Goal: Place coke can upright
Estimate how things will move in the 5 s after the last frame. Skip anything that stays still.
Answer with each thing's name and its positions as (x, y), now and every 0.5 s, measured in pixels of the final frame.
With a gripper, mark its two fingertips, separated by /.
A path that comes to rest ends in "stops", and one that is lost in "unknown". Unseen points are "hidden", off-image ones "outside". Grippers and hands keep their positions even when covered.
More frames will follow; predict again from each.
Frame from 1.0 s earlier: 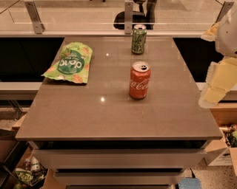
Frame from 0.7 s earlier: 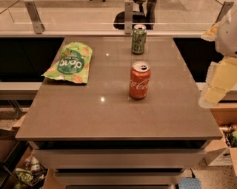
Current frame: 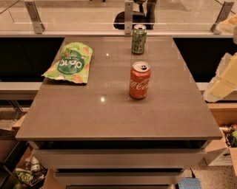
robot gripper: (208, 98)/(218, 27) (204, 96)/(220, 27) (197, 98)/(219, 32) (194, 99)/(219, 33) (188, 99)/(216, 35) (178, 102)/(208, 44) (167, 106)/(198, 56) (159, 108)/(191, 64) (151, 109)/(184, 67) (146, 109)/(178, 68) (141, 109)/(171, 70)

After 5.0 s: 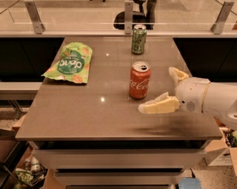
red Coca-Cola can: (140, 80) (140, 80) (140, 80) (140, 80) (138, 81) (135, 82) (133, 82) (131, 82) (130, 82) (129, 82) (129, 80)
robot gripper: (141, 109)/(171, 70) (135, 107)/(164, 69) (130, 104)/(159, 68) (125, 103)/(153, 67) (123, 98)/(147, 69) (122, 91)/(140, 71) (122, 87)/(137, 72) (120, 87)/(135, 72) (119, 87)/(134, 72) (118, 87)/(133, 72) (118, 85)/(133, 70)

